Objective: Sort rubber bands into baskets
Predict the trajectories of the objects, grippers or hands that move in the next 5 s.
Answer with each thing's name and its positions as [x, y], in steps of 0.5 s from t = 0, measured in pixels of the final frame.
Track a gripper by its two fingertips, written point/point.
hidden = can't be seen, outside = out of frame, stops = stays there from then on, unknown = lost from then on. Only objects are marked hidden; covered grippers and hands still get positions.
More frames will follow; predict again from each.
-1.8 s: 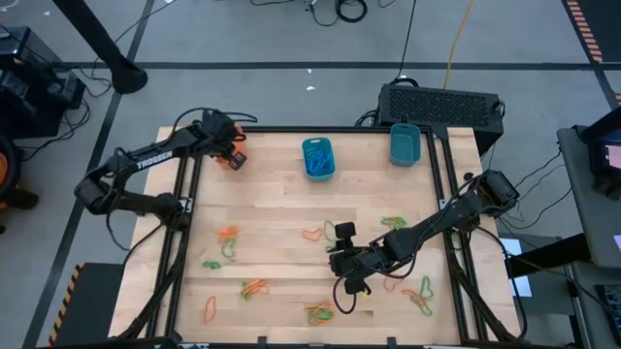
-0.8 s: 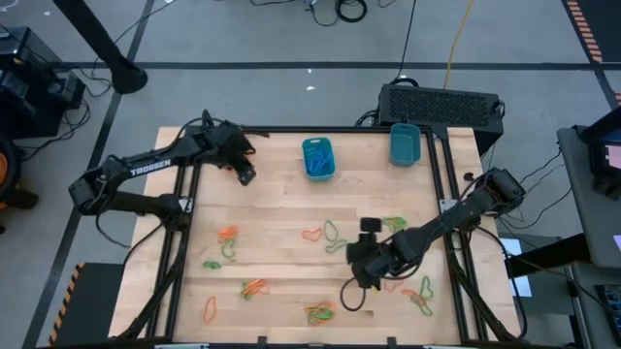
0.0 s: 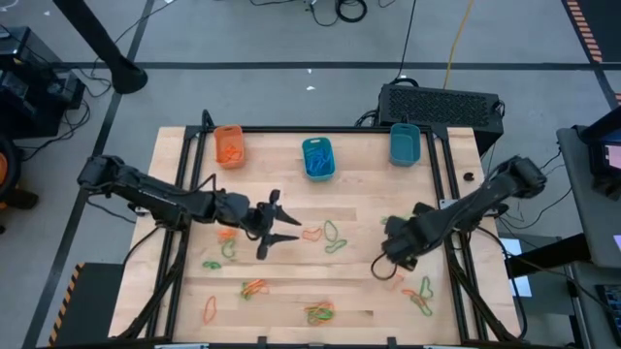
orange rubber band: hidden hidden hidden hidden hidden [361, 228] [345, 235] [340, 240] [339, 240] [333, 231] [324, 216]
robot's left gripper: [302, 224]/[299, 237] [302, 223]/[300, 236] [302, 223]/[300, 236] [302, 222]/[300, 236] [302, 221]/[300, 235] [317, 227]/[316, 240] [335, 232]/[334, 245] [337, 229]/[337, 240] [337, 233]/[337, 245] [337, 234]/[337, 243] [337, 236]/[337, 237]
robot's right gripper: [409, 241]/[413, 232] [413, 234]/[418, 227] [410, 229]/[414, 223] [412, 228]/[415, 224] [402, 224]/[402, 224] [365, 227]/[365, 226] [346, 235]/[346, 235] [344, 238]/[344, 238] [343, 237]/[343, 237] stops

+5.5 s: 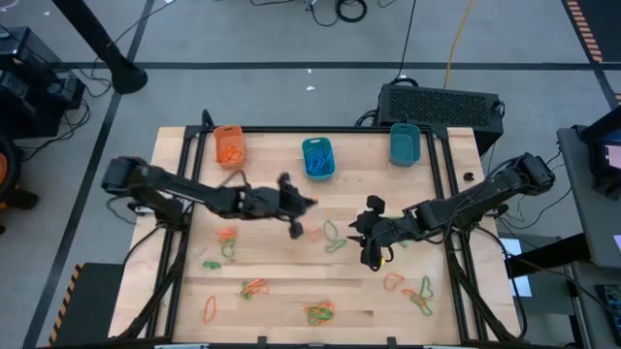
orange rubber band: [315, 202] hidden hidden hidden hidden [229, 153] stops
robot's left gripper: [319, 203]/[319, 204] [258, 152]/[258, 153] [230, 144]/[230, 144] [228, 145]/[232, 148] [230, 163]/[237, 168] [247, 205]/[250, 213] [279, 272]/[277, 283] [308, 307]/[303, 318] [311, 305]/[306, 315] [311, 309]/[307, 318] [308, 308]/[308, 308]
robot's right gripper: [348, 237]/[349, 227] [344, 220]/[346, 210] [348, 221]/[350, 211] [347, 221]/[349, 211] [347, 221]/[349, 211] [344, 218]/[346, 208] [344, 228]/[345, 218] [345, 242]/[345, 232] [347, 247]/[346, 236] stops

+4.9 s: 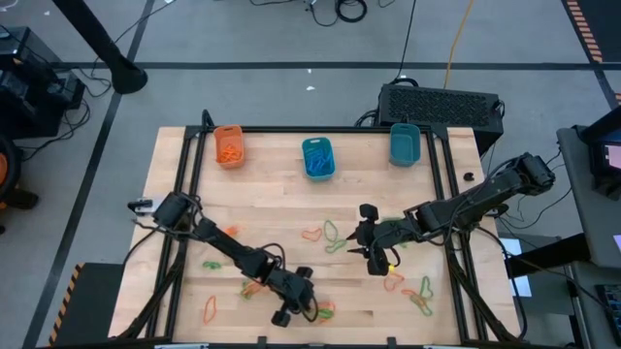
orange rubber band: [318, 311] [304, 298] [307, 301] [310, 303] [310, 303] [299, 285] [292, 273] hidden [235, 144] hidden hidden
green rubber band: [321, 313] [310, 290] [314, 297] [318, 308] stops
robot's left gripper: [309, 311]/[308, 312] [305, 291]/[305, 291] [307, 305]/[307, 306] [307, 294]/[305, 300] [305, 290]/[303, 298] [304, 283]/[304, 284] [277, 217]/[277, 217] [236, 158]/[236, 158] [224, 146]/[224, 146] [225, 145]/[228, 147] [234, 149]/[240, 154]
robot's right gripper: [348, 251]/[347, 241] [349, 252]/[347, 242] [349, 252]/[347, 242] [349, 252]/[347, 242] [349, 252]/[347, 241] [349, 252]/[347, 241] [346, 252]/[345, 241] [321, 231]/[322, 221] [319, 226]/[320, 216] [320, 226]/[322, 217] [325, 227]/[326, 218]

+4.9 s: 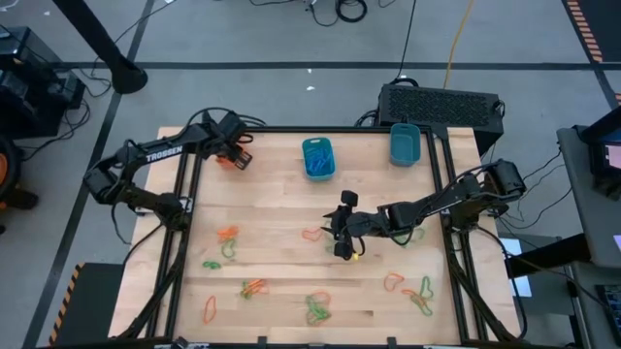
orange rubber band: [311, 235] [311, 235] [311, 235] [311, 235] [311, 235] [311, 235] hidden hidden [236, 148] hidden hidden
robot's left gripper: [230, 147]/[236, 151] [282, 177]/[284, 185] [319, 239]/[317, 248] [320, 233]/[320, 242] [314, 232]/[314, 241] [310, 234]/[310, 238] [301, 216]/[301, 216] [248, 171]/[248, 171] [227, 152]/[227, 152] [226, 150]/[229, 152] [224, 151]/[230, 156]
robot's right gripper: [322, 227]/[324, 217] [339, 232]/[339, 223] [344, 243]/[344, 233] [345, 243]/[345, 233] [345, 243]/[345, 233] [344, 243]/[344, 233] [345, 243]/[345, 233] [343, 243]/[343, 233] [343, 243]/[342, 233] [362, 254]/[362, 245] [381, 268]/[382, 259]

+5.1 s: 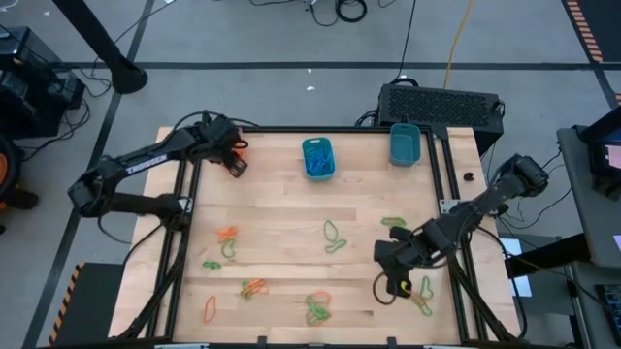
orange rubber band: hidden hidden hidden hidden hidden [352, 271] [345, 256] [341, 244] [340, 240] [340, 239] hidden
robot's left gripper: [231, 153]/[236, 158] [280, 206]/[280, 215] [292, 228]/[291, 238] [293, 229]/[292, 239] [302, 255]/[299, 265] [330, 257]/[328, 266] [336, 250]/[336, 255] [337, 244]/[338, 250] [338, 236]/[339, 241] [338, 234]/[339, 240] [338, 239]/[338, 239]
robot's right gripper: [386, 275]/[387, 265] [393, 287]/[393, 277] [392, 281]/[392, 271] [394, 279]/[394, 276] [378, 272]/[378, 272] [346, 262]/[346, 262] [343, 244]/[343, 244] [342, 234]/[342, 234] stops

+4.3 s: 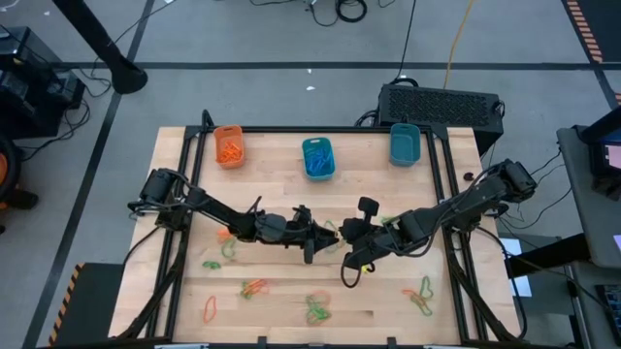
orange rubber band: [340, 239] hidden hidden hidden hidden hidden hidden hidden [230, 152] stops
robot's left gripper: [338, 234]/[339, 240] [338, 238]/[338, 239] [338, 239]/[338, 239] [300, 203]/[300, 203] [236, 152]/[236, 152] [231, 142]/[232, 143] [228, 145]/[235, 150] [242, 153]/[249, 159] [289, 193]/[292, 203] [294, 202]/[297, 213] [294, 201]/[297, 212]
robot's right gripper: [340, 229]/[340, 229] [340, 229]/[340, 229] [340, 236]/[341, 230] [344, 254]/[345, 242] [347, 253]/[349, 241] [349, 252]/[350, 241] [349, 252]/[350, 241] [384, 232]/[387, 222] [389, 232]/[394, 224] stops

